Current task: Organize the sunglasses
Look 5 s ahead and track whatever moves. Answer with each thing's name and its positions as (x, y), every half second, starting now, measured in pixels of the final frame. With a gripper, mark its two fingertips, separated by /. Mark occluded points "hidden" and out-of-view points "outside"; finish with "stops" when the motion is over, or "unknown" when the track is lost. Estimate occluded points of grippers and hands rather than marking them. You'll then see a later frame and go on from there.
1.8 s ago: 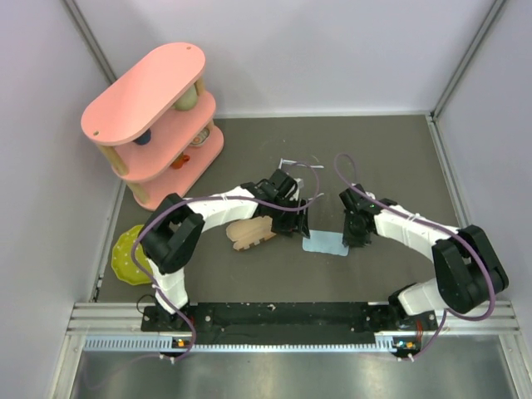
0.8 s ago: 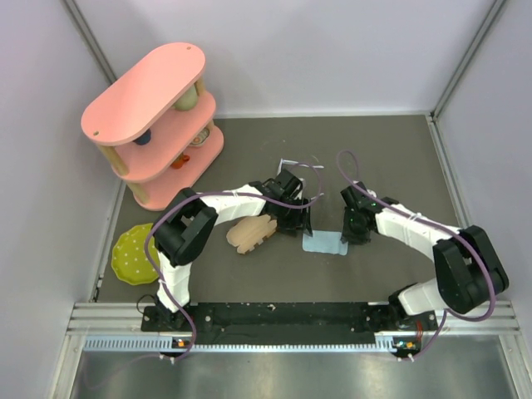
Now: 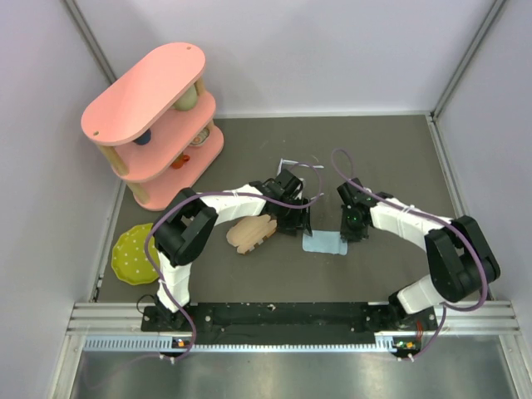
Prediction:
light blue cleaning cloth: (325, 243) (325, 243) (325, 243) (325, 243) (325, 243) (324, 243) (322, 239) (309, 227) (285, 223) (265, 228) (262, 235)
robot's left gripper: (297, 235)/(311, 234) (297, 235)/(310, 235) (303, 239)/(309, 239) (303, 239)/(309, 239) (303, 239)/(306, 239) (304, 239)/(304, 239) (304, 234)/(304, 234) (297, 217)/(297, 217) (265, 226)/(265, 226) (245, 236)/(245, 236) (242, 244)/(242, 244)
robot's right gripper: (345, 240)/(347, 240) (344, 238)/(344, 238) (345, 239)/(345, 239) (346, 241)/(346, 241) (345, 241)/(345, 241) (345, 241)/(345, 241) (343, 239)/(343, 239) (330, 220)/(330, 220) (297, 211)/(297, 211) (276, 215)/(276, 215) (275, 220)/(275, 220)

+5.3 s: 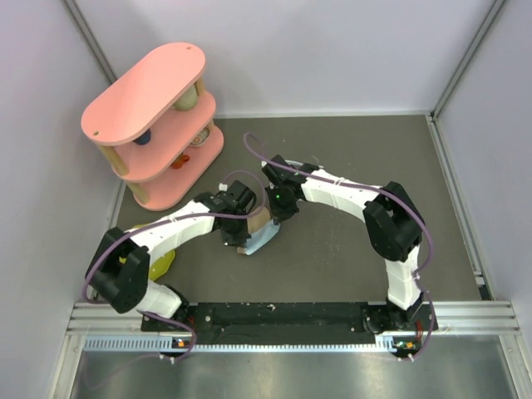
robot's right gripper: (275, 222)/(275, 222) (276, 223)/(276, 223) (279, 231)/(279, 231) (279, 230)/(279, 230) (279, 230)/(284, 229) (285, 229)/(285, 229) (274, 234)/(274, 234) (272, 238)/(272, 238) stops

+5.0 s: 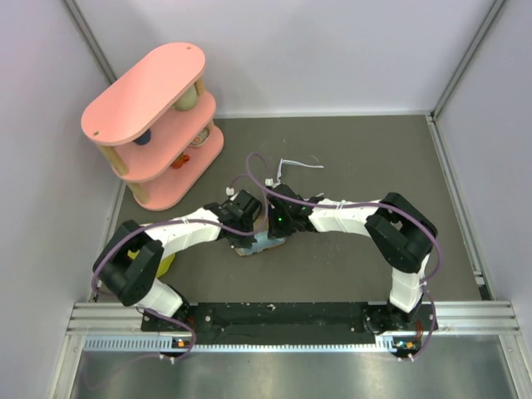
robot's left gripper: (250, 246)/(250, 246) (237, 246)/(237, 246) (252, 240)/(253, 240) (253, 247)/(253, 247) (254, 245)/(254, 245) stops
robot's right gripper: (270, 237)/(270, 237) (270, 237)/(270, 237) (270, 237)/(270, 237) (270, 236)/(270, 236) (279, 230)/(279, 230) (285, 232)/(285, 232) (285, 233)/(285, 233) (277, 232)/(277, 232) (282, 239)/(282, 239) (290, 235)/(290, 235) (282, 239)/(282, 239)

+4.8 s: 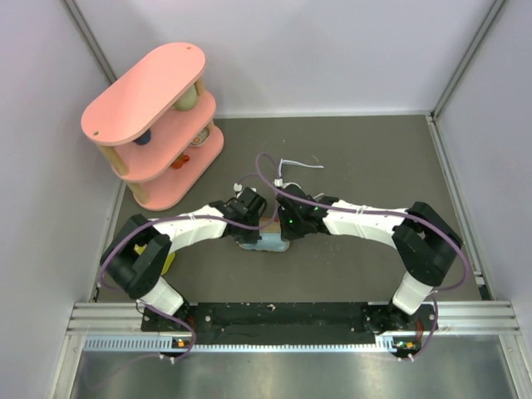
white sunglasses: (295, 180) (295, 180) (295, 180) (295, 180) (295, 180) (289, 172) (285, 144) (283, 150) (280, 164) stops
robot's left gripper: (255, 242)/(255, 242) (247, 244)/(250, 243) (247, 233)/(251, 233) (242, 221)/(246, 221) (220, 209)/(226, 208) (213, 208)/(221, 207) (212, 173)/(230, 170) (242, 141)/(248, 149) (260, 156)/(259, 162) (272, 161)/(270, 167) (275, 168)/(275, 174)
robot's right gripper: (283, 237)/(283, 237) (282, 238)/(282, 238) (292, 213)/(296, 213) (289, 196)/(297, 203) (285, 191)/(291, 202) (294, 197)/(294, 197) (308, 148)/(308, 148) (303, 133)/(303, 133) (292, 142)/(292, 142) (277, 148)/(277, 148) (280, 138)/(280, 138)

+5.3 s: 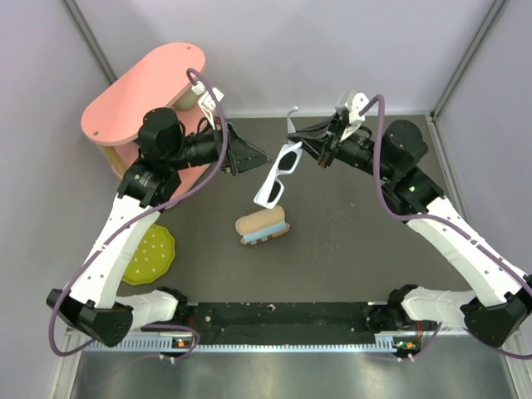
white sunglasses: (279, 166) (282, 167) (280, 168) (280, 170) (280, 172) (282, 172) (281, 167) (277, 157) (274, 153) (273, 153) (272, 159)
robot's left gripper: (265, 153)/(273, 158) (268, 175)/(272, 172) (274, 171)/(275, 168) (279, 177)/(279, 176) (279, 177)/(279, 177) (281, 179)/(281, 179) (277, 167)/(277, 167) (274, 158)/(274, 158) (273, 156)/(273, 156) (272, 154)/(272, 154) (271, 160)/(271, 160)
robot's right gripper: (288, 132)/(288, 132) (292, 131)/(292, 131) (289, 132)/(289, 132) (285, 134)/(285, 134) (285, 135)/(286, 133) (305, 143)/(323, 124) (310, 152)/(326, 133) (289, 152)/(291, 150) (269, 150)/(269, 150) (281, 131)/(281, 131) (291, 96)/(291, 96)

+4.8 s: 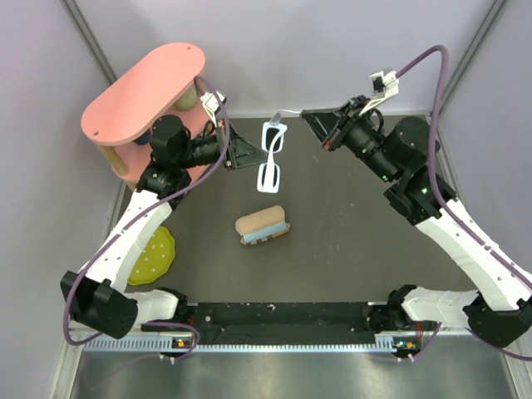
light blue cleaning cloth: (265, 232) (265, 232) (265, 232) (265, 232) (265, 232) (265, 232) (265, 232) (265, 232) (264, 231) (263, 228) (263, 218)
tan glasses case: (263, 225) (263, 225) (263, 225) (263, 225) (263, 225) (263, 226) (263, 226) (263, 225) (262, 224) (261, 221) (264, 210)
white sunglasses: (273, 155) (271, 160) (264, 165) (250, 174) (241, 194) (238, 202) (238, 205) stops
robot's left gripper: (271, 156)/(271, 156) (271, 162)/(271, 162) (270, 159)/(270, 159) (249, 172)/(249, 172) (238, 192)/(238, 192) (237, 203)/(237, 203) (237, 204)/(237, 204) stops
robot's right gripper: (302, 111)/(302, 111) (267, 125)/(267, 125) (261, 154)/(261, 153) (287, 148)/(301, 142) (274, 197)/(285, 186) (267, 204)/(272, 194) (266, 212)/(270, 204) (269, 217)/(272, 212) (275, 216)/(276, 214) (276, 213)/(276, 212) (281, 200)/(281, 200)

